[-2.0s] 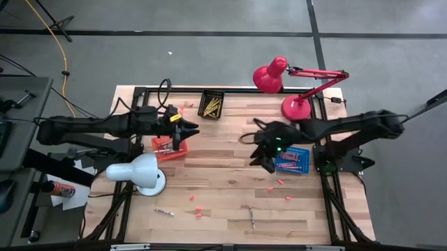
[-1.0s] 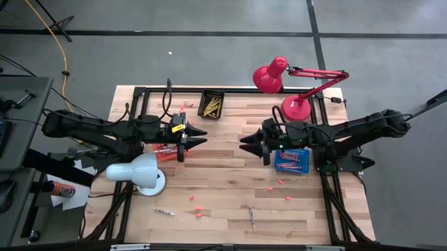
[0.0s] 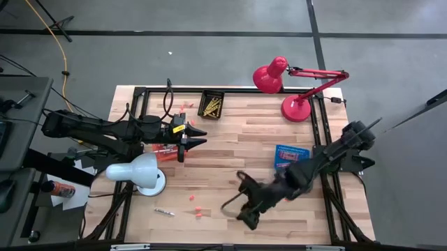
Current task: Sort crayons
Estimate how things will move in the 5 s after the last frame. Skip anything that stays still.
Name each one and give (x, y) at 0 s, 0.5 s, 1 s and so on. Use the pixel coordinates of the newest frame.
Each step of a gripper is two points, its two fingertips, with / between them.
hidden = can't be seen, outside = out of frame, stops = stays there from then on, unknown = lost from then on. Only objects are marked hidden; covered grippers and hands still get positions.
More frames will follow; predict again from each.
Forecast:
gray crayon: hidden hidden (252, 218) (254, 218) (254, 212) (245, 186) (235, 161) (227, 139) (224, 136) (220, 133) (203, 136)
robot's left gripper: (207, 134)/(207, 140) (207, 136)/(207, 141) (207, 136)/(207, 141) (207, 136)/(207, 141) (207, 136)/(207, 141) (207, 136)/(207, 142) (207, 134)/(207, 140) (206, 122)/(207, 128) (207, 121)/(208, 127) (207, 121)/(208, 127) (202, 108)/(203, 114)
robot's right gripper: (237, 217)/(240, 210) (248, 220)/(256, 217) (250, 215)/(258, 212) (250, 215)/(257, 212) (255, 215)/(255, 214) (270, 204)/(270, 204) (250, 172)/(250, 172) (224, 135)/(224, 135) (220, 129)/(220, 129) (220, 129)/(220, 129) (207, 140)/(207, 140)

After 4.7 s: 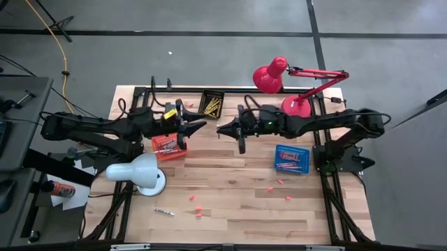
gray crayon: (219, 132) (192, 139) (182, 141) (175, 142) (171, 146) (171, 146) (171, 146) (171, 146) (171, 146) hidden (171, 146)
robot's left gripper: (206, 116)/(207, 122) (201, 107)/(201, 113) (202, 109)/(201, 113) (201, 108)/(201, 112) (202, 108)/(201, 113) (201, 108)/(201, 112) (204, 112)/(205, 117) (207, 120)/(208, 126) (212, 114)/(213, 120) (244, 158)/(241, 166) (236, 223)/(232, 231)
robot's right gripper: (218, 129)/(218, 129) (194, 140)/(194, 140) (174, 137)/(174, 137) (174, 139)/(175, 136) (175, 135)/(176, 131) (211, 139)/(211, 134) (235, 147)/(236, 142) (239, 134)/(241, 126) (240, 129)/(241, 123) (242, 129)/(244, 123) (245, 147)/(246, 141)

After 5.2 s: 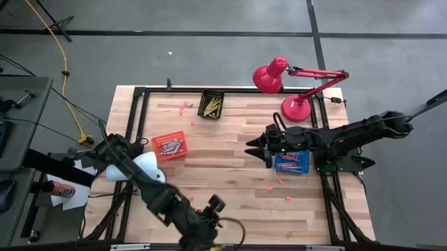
gray crayon: hidden (164, 212) hidden hidden hidden hidden hidden (226, 162) (226, 141) (225, 137) hidden
robot's left gripper: (223, 226)/(218, 233) (185, 236)/(180, 242) (176, 224)/(172, 230) (170, 213)/(166, 218) (170, 212)/(167, 217) (171, 217)/(171, 217) (201, 213)/(201, 213) (231, 145)/(231, 145) (225, 136)/(225, 136) (225, 131)/(225, 131) (219, 129)/(219, 129)
robot's right gripper: (245, 150)/(246, 144) (245, 149)/(247, 143) (245, 148)/(248, 144) (246, 149)/(248, 144) (246, 149)/(249, 145) (246, 148)/(249, 143) (246, 147)/(249, 143) (245, 156)/(245, 150) (244, 147)/(244, 139) (241, 139)/(243, 132) (241, 139)/(243, 132)

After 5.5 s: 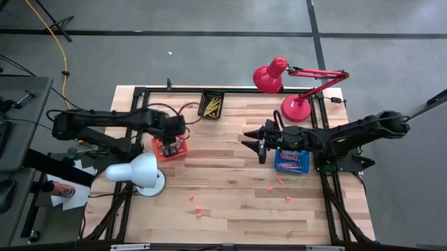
robot's left gripper: (175, 139)/(175, 139) (170, 143)/(170, 143) (172, 141)/(172, 144) (192, 123)/(193, 128) (193, 103)/(193, 103) (190, 104)/(190, 104) (182, 122)/(182, 122) (168, 127)/(168, 127) (166, 130)/(166, 130) (175, 140)/(175, 140) (176, 141)/(176, 141)
robot's right gripper: (242, 141)/(244, 134) (242, 136)/(245, 130) (242, 135)/(244, 129) (243, 124)/(245, 118) (248, 113)/(250, 108) (249, 126)/(249, 126) (254, 124)/(254, 124) (255, 124)/(255, 124) (255, 123)/(255, 123) (255, 125)/(255, 125) (271, 136)/(271, 136)

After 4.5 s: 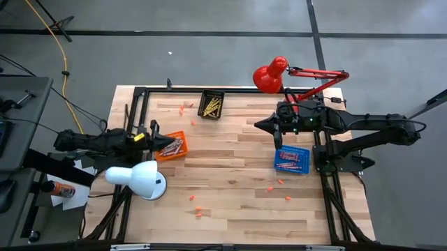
robot's right gripper: (255, 125)/(255, 125) (271, 136)/(271, 136) (277, 138)/(277, 138) (276, 147)/(276, 147) (279, 148)/(279, 148) (282, 151)/(282, 151) stops

